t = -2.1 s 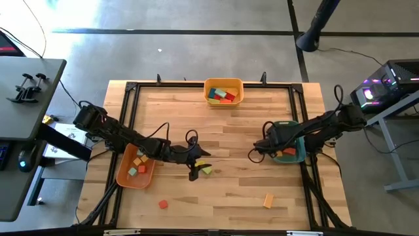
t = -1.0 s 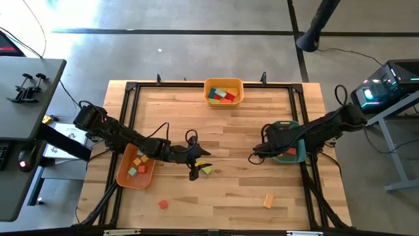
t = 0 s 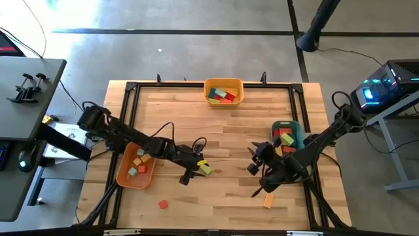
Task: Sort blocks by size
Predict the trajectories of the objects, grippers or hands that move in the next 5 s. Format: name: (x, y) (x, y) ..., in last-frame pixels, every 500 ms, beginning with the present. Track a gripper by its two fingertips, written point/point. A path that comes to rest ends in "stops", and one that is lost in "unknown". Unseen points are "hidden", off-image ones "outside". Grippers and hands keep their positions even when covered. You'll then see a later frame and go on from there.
lime green triangular block: (207, 170) (207, 170) (206, 168) (214, 164) (222, 159) (224, 160) (227, 162) (228, 161) (226, 140) (223, 114) (221, 94)
robot's left gripper: (209, 167)/(205, 175) (213, 167)/(209, 177) (208, 162)/(204, 173) (204, 164)/(203, 168) (222, 155)/(222, 158) (226, 160)/(225, 163) (226, 160)/(225, 163) (225, 158)/(224, 163) (204, 127)/(207, 133) (195, 126)/(198, 132) (194, 126)/(198, 131)
robot's right gripper: (249, 146)/(252, 143) (246, 149)/(253, 141) (233, 161)/(237, 151) (232, 162)/(234, 152) (233, 167)/(232, 157) (231, 164)/(229, 156) (228, 167)/(226, 161) (227, 164)/(227, 162) (225, 131)/(226, 129) (221, 94)/(222, 92) (219, 93)/(220, 92)

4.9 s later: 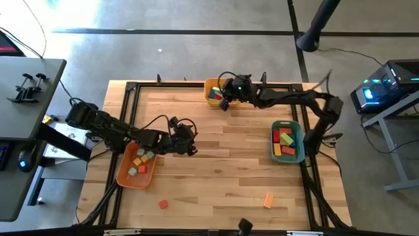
robot's left gripper: (194, 126)/(197, 132) (195, 125)/(199, 131) (197, 132)/(200, 138) (199, 160)/(199, 167) (197, 178)/(198, 186) (182, 195)/(184, 202) (159, 213)/(163, 219) (155, 212)/(164, 220) (158, 203)/(165, 213) (163, 196)/(168, 206) (171, 199)/(172, 203)
robot's right gripper: (219, 90)/(220, 89) (220, 94)/(222, 92) (226, 91)/(230, 86) (219, 134)/(219, 127) (221, 150)/(221, 143) (220, 144)/(221, 137) (220, 139)/(221, 131) stops

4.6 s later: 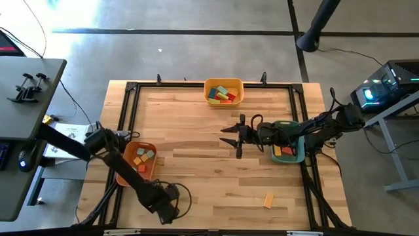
robot's left gripper: (163, 196)/(167, 205) (176, 194)/(177, 198) (162, 164)/(162, 168) (145, 160)/(146, 164) (151, 162)/(150, 166) (147, 159)/(146, 166) (169, 144)/(171, 151) (205, 151)/(206, 160) (213, 149)/(215, 157) stops
robot's right gripper: (219, 138)/(220, 131) (220, 139)/(220, 132) (220, 140)/(221, 133) (220, 141)/(221, 134) (220, 141)/(221, 134) (220, 144)/(221, 137) (241, 148)/(242, 140) (261, 187)/(257, 179) (271, 197)/(266, 188) (273, 202)/(264, 194) (267, 205)/(259, 196)

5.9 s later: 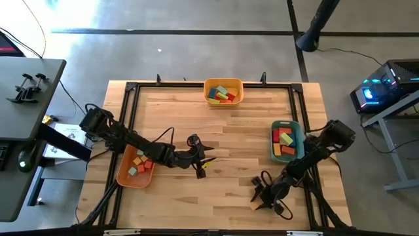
orange triangular block: (257, 203) (244, 168) (234, 130) (230, 89) hidden hidden hidden hidden (230, 92) stops
robot's left gripper: (214, 149)/(216, 157) (214, 149)/(216, 157) (214, 149)/(215, 157) (213, 149)/(215, 157) (213, 146)/(215, 153) (213, 146)/(215, 153) (213, 146)/(215, 153) (211, 146)/(213, 153) (208, 147)/(211, 154) (209, 118)/(210, 124) (187, 123)/(187, 130)
robot's right gripper: (258, 208)/(252, 201) (244, 175)/(242, 170) (232, 143)/(230, 138) (226, 93)/(228, 88) (231, 93)/(233, 88) (222, 98)/(224, 93) (223, 97)/(227, 92) (221, 90)/(224, 84) (228, 126)/(227, 119) (256, 137)/(255, 130) (261, 142)/(258, 135)

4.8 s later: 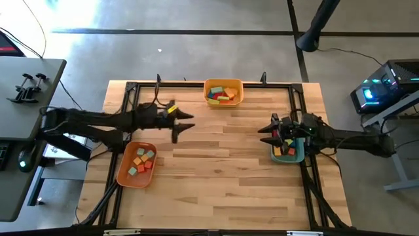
robot's left gripper: (196, 117)/(197, 123) (177, 124)/(178, 131) (165, 117)/(166, 124) (164, 118)/(166, 124) (166, 123)/(167, 130) (163, 127)/(163, 133) (165, 135)/(164, 142) stops
robot's right gripper: (260, 139)/(258, 132) (262, 147)/(259, 139) (265, 151)/(262, 144) (266, 143)/(264, 136) (263, 139)/(263, 132) stops

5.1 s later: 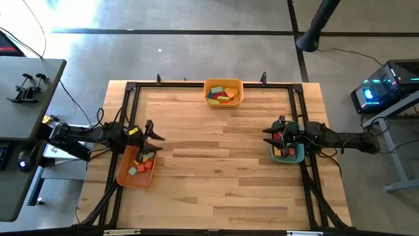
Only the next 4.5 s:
robot's left gripper: (166, 139)/(164, 146) (161, 141)/(159, 149) (161, 141)/(159, 148) (167, 139)/(165, 147) (165, 130)/(165, 136) stops

